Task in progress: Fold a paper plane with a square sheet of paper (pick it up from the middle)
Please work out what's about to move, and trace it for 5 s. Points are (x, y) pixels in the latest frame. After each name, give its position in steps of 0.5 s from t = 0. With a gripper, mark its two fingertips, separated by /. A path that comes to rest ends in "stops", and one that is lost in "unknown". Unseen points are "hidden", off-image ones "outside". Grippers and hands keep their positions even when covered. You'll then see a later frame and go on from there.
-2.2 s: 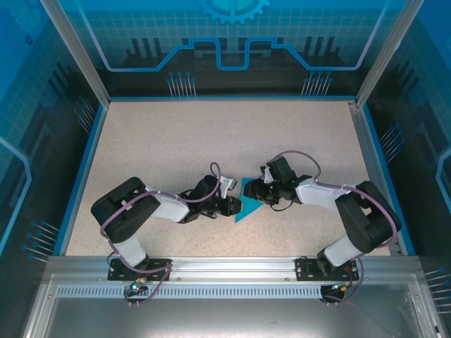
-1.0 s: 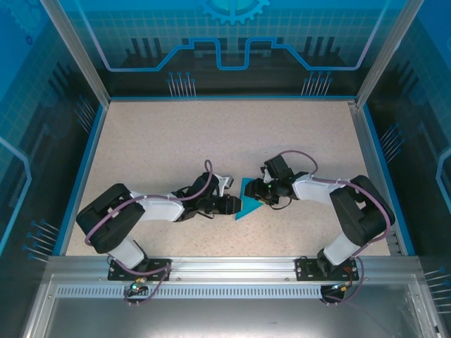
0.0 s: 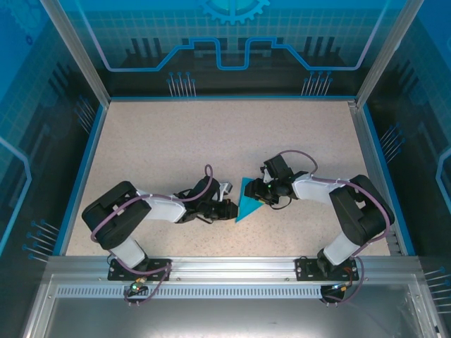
robot's left gripper: (237, 214)/(239, 214) (237, 217)/(239, 216) (234, 216)/(238, 216) (238, 208)/(240, 207) (243, 205)/(244, 205) (243, 207)/(244, 207) (243, 208)/(243, 208) (243, 209)/(243, 209) (242, 199)/(244, 199) stops

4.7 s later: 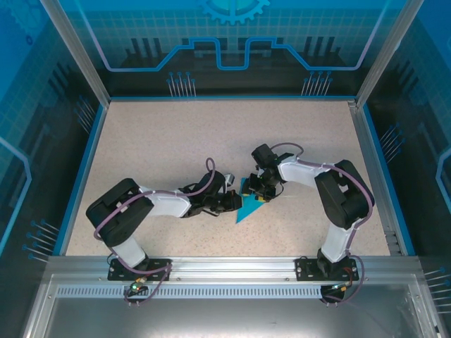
robot's right gripper: (246, 197)/(258, 201) (247, 197)/(258, 201) (247, 197)/(258, 201) (248, 192)/(259, 196) (248, 197)/(249, 197) (247, 200)/(248, 200) (253, 186)/(254, 186) (247, 193)/(248, 193) (250, 193)/(251, 193) (261, 177)/(261, 178) (262, 171)/(263, 171)

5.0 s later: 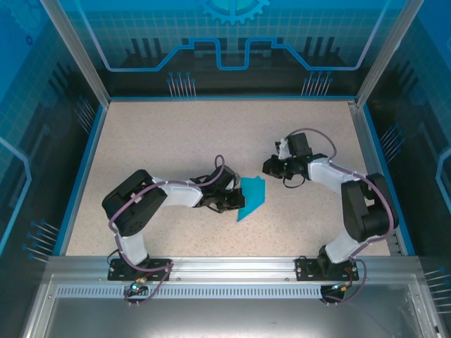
robot's left gripper: (243, 206)/(243, 206) (243, 206)/(243, 206) (244, 206)/(245, 206) (243, 213)/(244, 213) (241, 214)/(242, 214) (241, 219)/(243, 219) (238, 220)/(240, 220) (240, 214)/(243, 214) (241, 214)/(244, 213) (239, 217)/(243, 216) (241, 218)/(244, 217)
robot's right gripper: (263, 170)/(263, 171) (248, 198)/(249, 198) stops

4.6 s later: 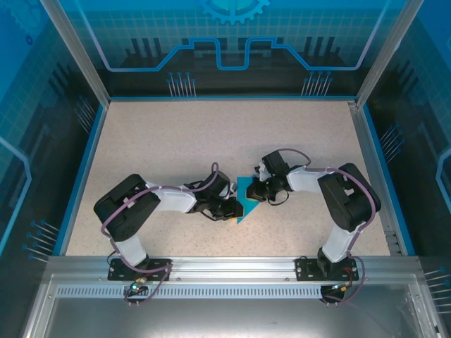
robot's left gripper: (240, 217)/(243, 216) (241, 218)/(244, 217) (239, 221)/(243, 221) (236, 214)/(238, 213) (238, 209)/(239, 208) (237, 210)/(237, 210) (237, 209)/(238, 209) (241, 205)/(241, 205) (237, 212)/(237, 212) (235, 221)/(235, 221) (224, 204)/(230, 203)
robot's right gripper: (247, 198)/(247, 198) (246, 198)/(247, 198) (246, 198)/(247, 198) (246, 197)/(246, 197) (244, 196)/(245, 196) (244, 196)/(244, 196) (242, 198)/(243, 198) (243, 198)/(243, 198) (243, 198)/(243, 198) (242, 198)/(242, 198) (242, 190)/(248, 191)

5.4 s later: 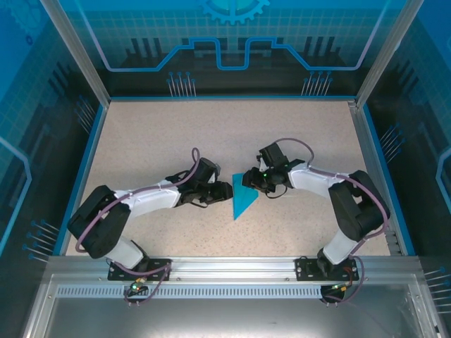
folded blue paper: (245, 193) (244, 192) (243, 191) (238, 177) (234, 170) (233, 167) (224, 167) (211, 168) (210, 175) (216, 180) (219, 181)
robot's left gripper: (222, 197)/(231, 194) (224, 197)/(233, 194) (220, 195)/(229, 191) (217, 185)/(230, 175) (228, 178)/(233, 172) (229, 172)/(230, 170) (223, 177)/(224, 177) (204, 171)/(205, 171) (204, 178)/(206, 179) (216, 179)/(233, 183) (178, 178)/(199, 170)
robot's right gripper: (244, 184)/(252, 187) (241, 188)/(247, 190) (238, 188)/(239, 188) (236, 168)/(236, 168) (231, 162)/(232, 163) (231, 162)/(231, 163) (241, 162)/(250, 167) (259, 168)/(280, 175) (267, 175)/(289, 182) (268, 178)/(291, 185) (221, 181)/(243, 181)

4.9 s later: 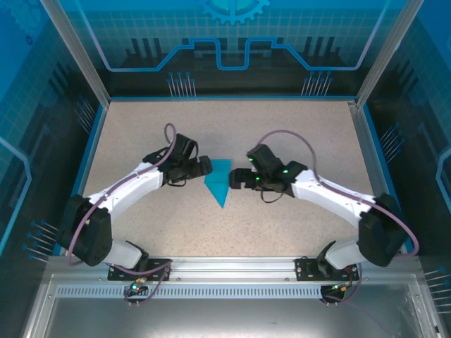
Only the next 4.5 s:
folded blue paper: (219, 181) (219, 181) (221, 183) (241, 191) stops
robot's left gripper: (185, 174)/(207, 168) (159, 190)/(177, 175) (165, 190)/(182, 175) (172, 188)/(188, 174) (187, 191)/(204, 179) (199, 195)/(217, 184) (216, 201)/(232, 191) (223, 200)/(238, 190) (228, 200)/(240, 193) (229, 198)/(238, 193)
robot's right gripper: (233, 181)/(256, 182) (194, 189)/(215, 189) (206, 197)/(225, 196) (234, 204)/(251, 201) (232, 195)/(248, 196) (236, 195)/(251, 198) (238, 190)/(251, 197) (240, 189)/(251, 197) (244, 193)/(251, 197) (245, 194)/(251, 197)

